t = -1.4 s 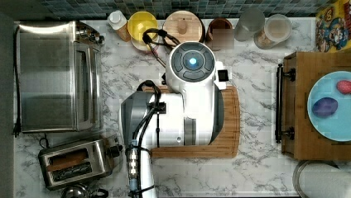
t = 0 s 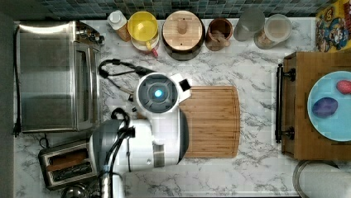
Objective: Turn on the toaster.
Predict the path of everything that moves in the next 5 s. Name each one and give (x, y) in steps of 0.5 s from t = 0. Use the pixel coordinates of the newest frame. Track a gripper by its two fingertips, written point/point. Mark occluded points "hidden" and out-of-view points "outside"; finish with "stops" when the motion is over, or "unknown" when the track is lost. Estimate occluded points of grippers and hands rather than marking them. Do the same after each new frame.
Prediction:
gripper: (154, 106)/(148, 104) (132, 126)/(127, 126) (125, 139)/(119, 139) (124, 156)/(119, 157) (124, 154)/(120, 154) (122, 153)/(118, 154) (120, 151)/(115, 153) (121, 150)/(116, 151) (123, 147)/(118, 147) stops

